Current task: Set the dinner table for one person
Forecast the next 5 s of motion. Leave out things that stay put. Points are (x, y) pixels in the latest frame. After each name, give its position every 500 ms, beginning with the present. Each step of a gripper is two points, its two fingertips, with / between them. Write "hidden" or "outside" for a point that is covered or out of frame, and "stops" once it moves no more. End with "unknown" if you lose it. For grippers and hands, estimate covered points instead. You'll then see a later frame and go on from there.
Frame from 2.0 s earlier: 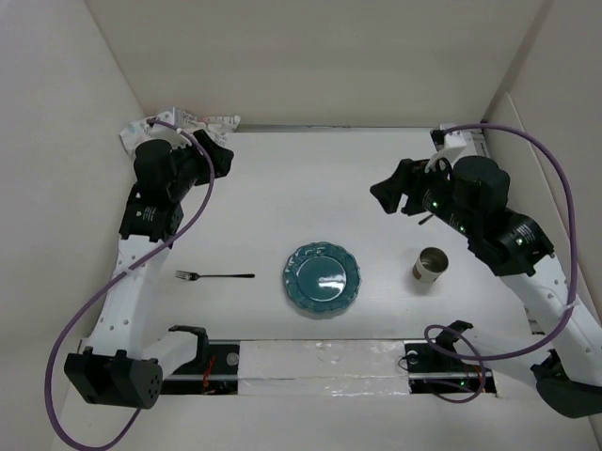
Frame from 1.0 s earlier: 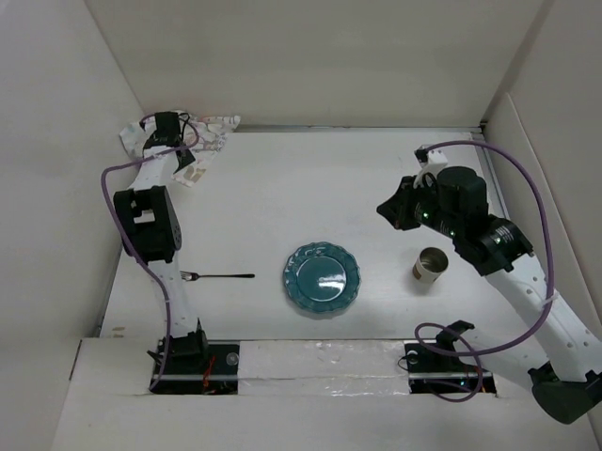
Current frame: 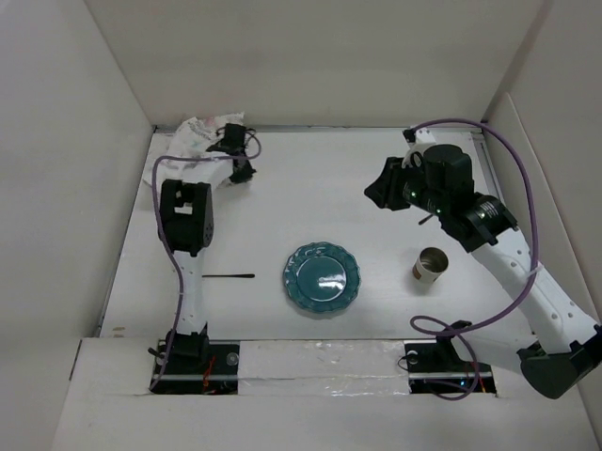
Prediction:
animal-print cloth placemat: (194, 153) (292, 207) (290, 199) (290, 199) (292, 198) (350, 179) (407, 160) (287, 151) (297, 190) (310, 215) (311, 214)
robot's left gripper: (247, 180)/(249, 179) (303, 183)/(311, 181) (303, 213)/(323, 216) (298, 230)/(313, 234) (286, 228)/(288, 228) (240, 125)/(242, 123) (285, 194)/(294, 190) (238, 184)/(250, 177) (180, 164)/(199, 149) (214, 237)/(225, 231) (241, 259)/(254, 253)
robot's right gripper: (365, 189)/(372, 188) (372, 196)/(374, 196) (357, 210)/(369, 214) (350, 212)/(363, 215) (351, 208)/(351, 208) (379, 118)/(379, 118) (367, 108)/(367, 108) (303, 62)/(303, 62) (367, 112)/(367, 112) (374, 155)/(374, 155) (375, 155)/(375, 155)

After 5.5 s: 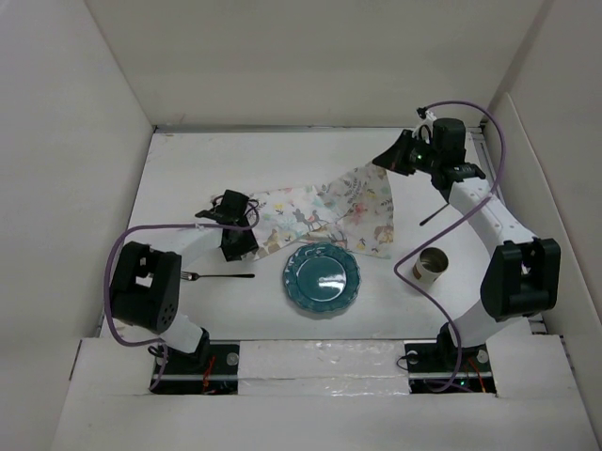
animal-print cloth placemat: (312, 212) (318, 209) (324, 206) (316, 176) (306, 145) (308, 198) (308, 203) stops
robot's left gripper: (242, 257)/(254, 252) (251, 253)/(254, 253) (244, 212)/(247, 211) (202, 87)/(204, 85) (210, 153)/(212, 151) (220, 223)/(221, 221) (217, 237)/(219, 235) (203, 225)/(212, 218) (247, 174)/(251, 174) (244, 179)/(253, 177) (241, 178)/(250, 176)
robot's right gripper: (373, 160)/(373, 160) (376, 154)/(376, 154) (383, 143)/(383, 143) (411, 39)/(411, 39) (399, 153)/(399, 153) (394, 218)/(394, 218) (400, 231)/(400, 231) (399, 233)/(399, 233) (352, 276)/(365, 277) (343, 276)/(352, 277) (344, 278)/(347, 278)

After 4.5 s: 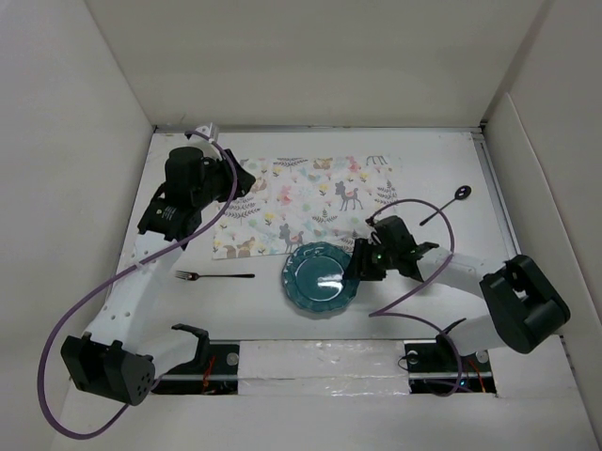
teal plate: (320, 277) (314, 278) (313, 249) (300, 190) (299, 184) (302, 197) (304, 203) stops
cream metal cup: hidden hidden (430, 265) (430, 265) (430, 265) (430, 265) (430, 265) (430, 265) (430, 265) (431, 265) (419, 199)
robot's left gripper: (244, 179)/(253, 177) (241, 178)/(250, 176) (227, 171)/(243, 167) (227, 166)/(244, 164) (230, 174)/(246, 172) (231, 176)/(247, 174) (234, 180)/(250, 178) (253, 183)/(256, 183) (277, 207)/(287, 210) (276, 221)/(286, 223) (278, 232)/(288, 235)
robot's right gripper: (343, 276)/(352, 277) (344, 278)/(347, 278) (344, 242)/(344, 242) (326, 177)/(326, 177) (324, 174)/(324, 175) (329, 196)/(329, 196) (333, 205)/(343, 210) (403, 192)/(403, 192) (421, 247)/(432, 253) (420, 253)/(421, 253) (419, 195)/(419, 195)

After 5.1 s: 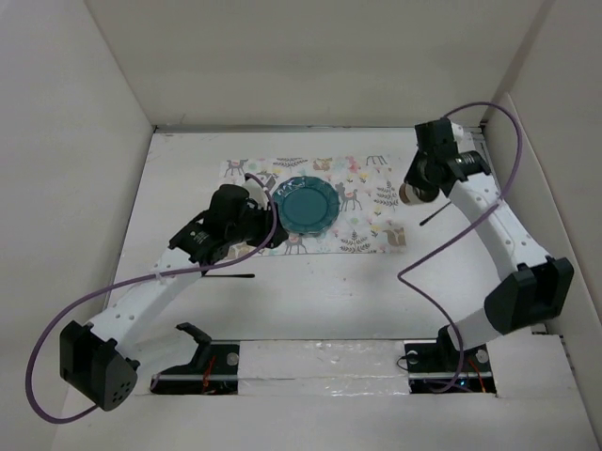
cream metal cup: (418, 191) (386, 154) (381, 158) (379, 161) (379, 161) (379, 161) (379, 161) (379, 161) (379, 161) (379, 161) hidden
black spoon: (446, 205) hidden hidden (446, 205) (446, 205) (446, 205) (446, 205) (446, 206) (438, 206) (385, 192) (361, 203)
robot's left gripper: (277, 232)/(287, 235) (273, 229)/(283, 230) (273, 228)/(284, 228) (273, 229)/(284, 228) (281, 226)/(284, 226) (282, 224)/(289, 225) (282, 225)/(290, 226) (282, 224)/(290, 225) (284, 222)/(291, 222) (284, 205)/(300, 204) (274, 210)/(289, 207)
robot's right gripper: (415, 181)/(415, 181) (382, 146)/(382, 146) (375, 156)/(375, 156) (358, 153)/(372, 153) (433, 141)/(433, 141) (447, 192)/(450, 194) (447, 201)/(452, 204) (447, 203)/(452, 206) (452, 202)/(452, 202) (379, 186)/(379, 186) (360, 200)/(360, 200)

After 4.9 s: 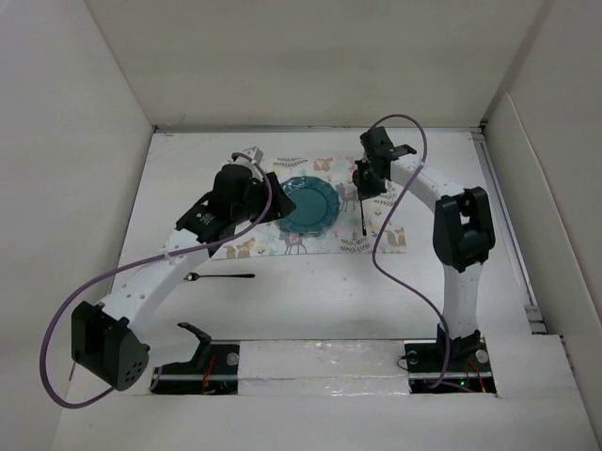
dark metal fork: (214, 275) (214, 275) (214, 275) (214, 275) (214, 275) (214, 275) (214, 272) (214, 238) (232, 202) (239, 199) (252, 202)
robot's left gripper: (278, 208)/(294, 205) (259, 218)/(274, 213) (255, 227)/(257, 226) (230, 281)/(238, 266) (210, 289)/(213, 272) (207, 283)/(210, 271) (207, 279)/(208, 277) (206, 235)/(208, 232) (228, 193)/(231, 193) (238, 191)/(241, 191) (250, 194)/(253, 194)
robot's right gripper: (360, 199)/(360, 199) (359, 204)/(362, 204) (354, 177)/(354, 177) (351, 250)/(351, 250) (353, 262)/(354, 262) (359, 267)/(360, 267) (359, 267)/(360, 266) (355, 264)/(356, 264) (371, 245)/(372, 245) (394, 225)/(395, 225) (396, 224)/(398, 224)

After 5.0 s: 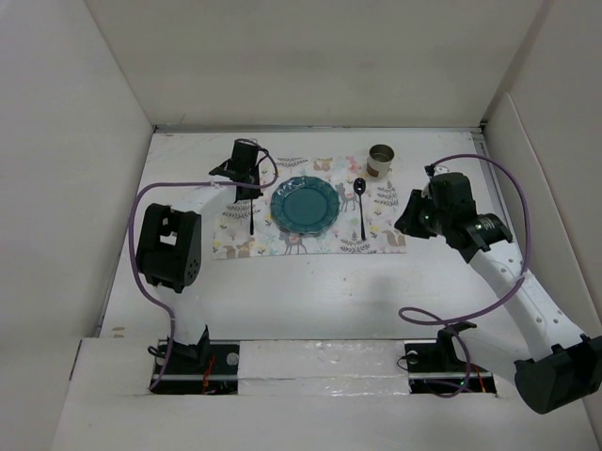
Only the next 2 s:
robot's left gripper: (251, 194)/(253, 194) (256, 201)/(258, 201) (254, 206)/(257, 206) (253, 208)/(256, 208) (242, 202)/(260, 201)

